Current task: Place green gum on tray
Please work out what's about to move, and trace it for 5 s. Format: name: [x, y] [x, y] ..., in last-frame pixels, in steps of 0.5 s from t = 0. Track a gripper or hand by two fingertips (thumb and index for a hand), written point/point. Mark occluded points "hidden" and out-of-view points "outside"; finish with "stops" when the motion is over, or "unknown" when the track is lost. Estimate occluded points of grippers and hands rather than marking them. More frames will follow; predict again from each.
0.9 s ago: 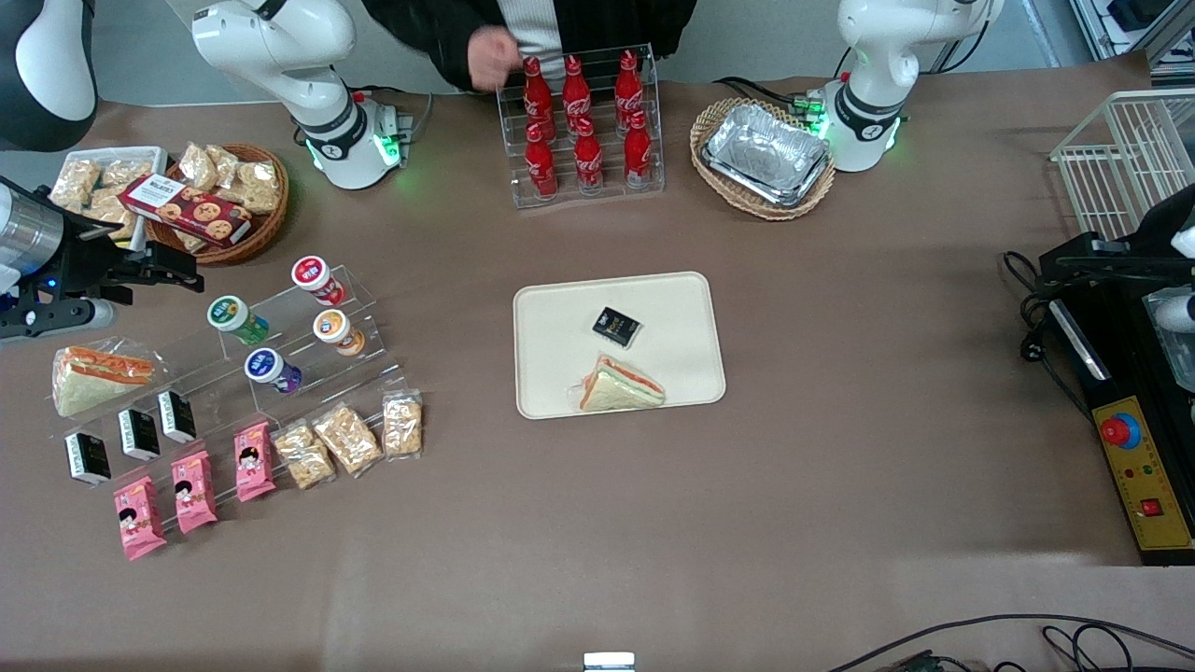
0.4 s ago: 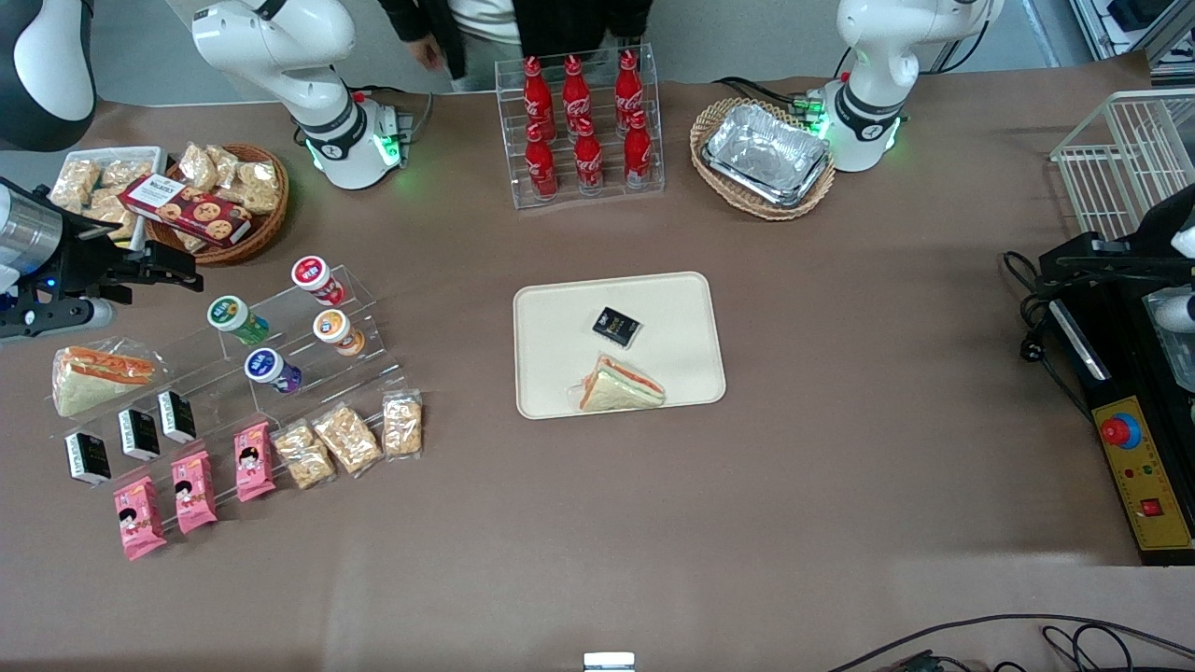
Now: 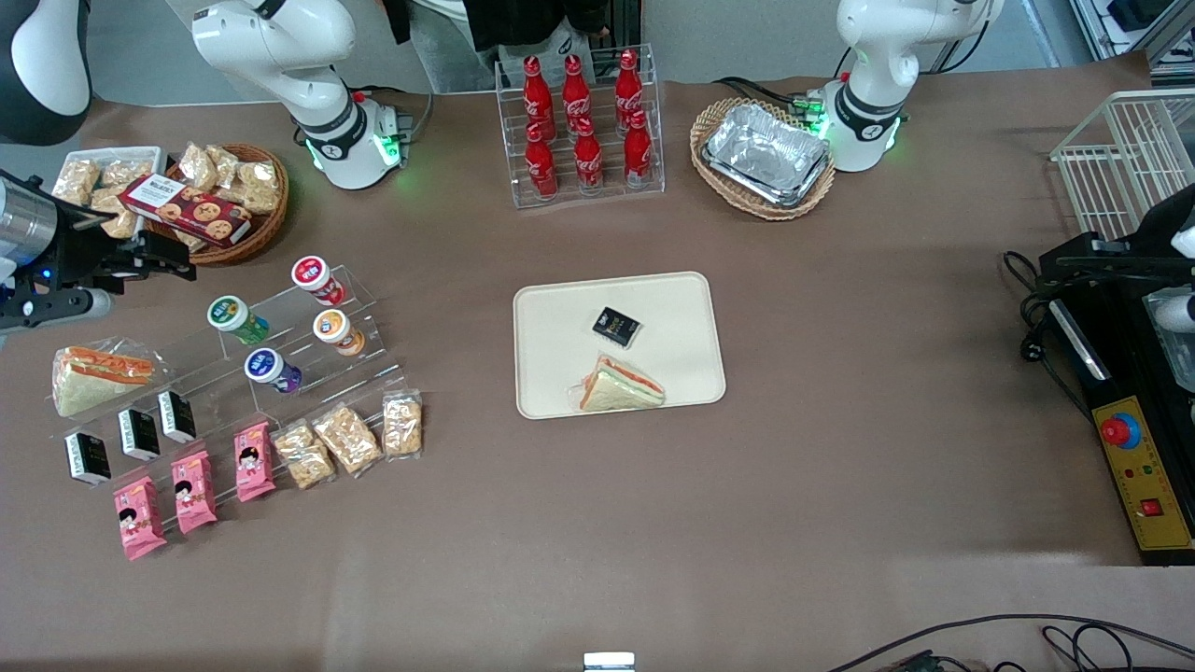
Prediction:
green gum bottle with white lid: [237, 319] [237, 319] [237, 319] [237, 319] [237, 319] [237, 319] [237, 319] [237, 319] [203, 295] [182, 260] [273, 239]
person's hand: outside [424, 19]/[426, 30] [450, 14]/[450, 25] [444, 16]/[444, 29] [423, 28]/[426, 43] [406, 38]/[413, 53] [404, 38]/[410, 53] [416, 35]/[424, 51] [423, 31]/[432, 48] stops
gripper: [127, 286]/[193, 273] [138, 242]/[201, 229] [131, 253]/[190, 243] [161, 287]/[217, 279] [184, 312]/[238, 304] [200, 320]/[253, 313] [217, 325]/[256, 319] [223, 325]/[254, 320] [191, 301]/[224, 296] [140, 251]/[177, 246] [253, 227]/[292, 225]

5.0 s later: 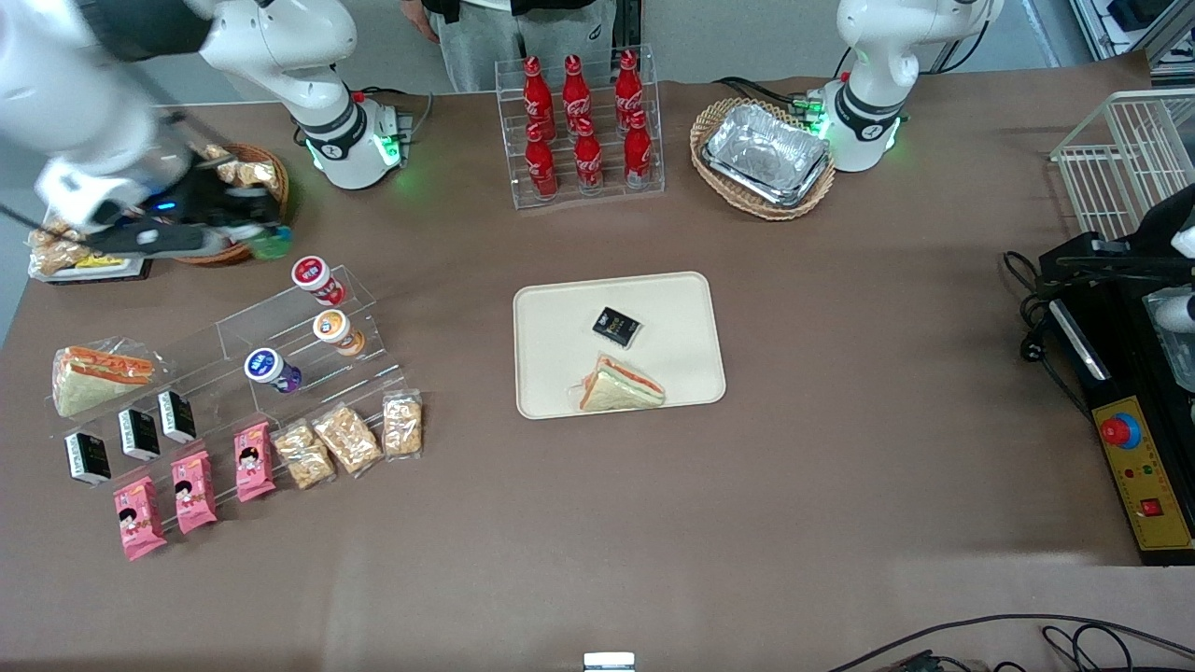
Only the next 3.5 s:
green gum bottle with white lid: [261, 239] [421, 237] [517, 277] [536, 294] [555, 312] stops
gripper: [241, 229]/[280, 228] [397, 226]/[433, 228] [495, 269]/[526, 272] [526, 301]/[554, 305] [537, 305]/[566, 310] [528, 303]/[572, 312] [532, 303]/[576, 312] [508, 284]/[558, 296]

